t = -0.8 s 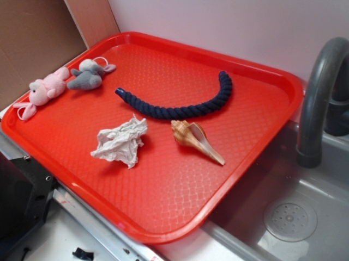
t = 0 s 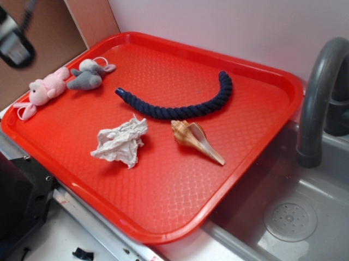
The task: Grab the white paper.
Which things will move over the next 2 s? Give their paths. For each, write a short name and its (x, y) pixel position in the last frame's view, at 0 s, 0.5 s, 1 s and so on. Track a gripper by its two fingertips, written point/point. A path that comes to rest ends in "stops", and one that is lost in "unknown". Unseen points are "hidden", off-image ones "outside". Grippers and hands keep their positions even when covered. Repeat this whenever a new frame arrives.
crumpled white paper: (121, 141) (121, 141) (121, 141) (118, 137) (111, 118)
robot's right gripper: (13, 34)/(26, 52) (95, 93)/(106, 119) (118, 128)/(130, 156) (121, 135)/(133, 162) (120, 134)/(127, 146)

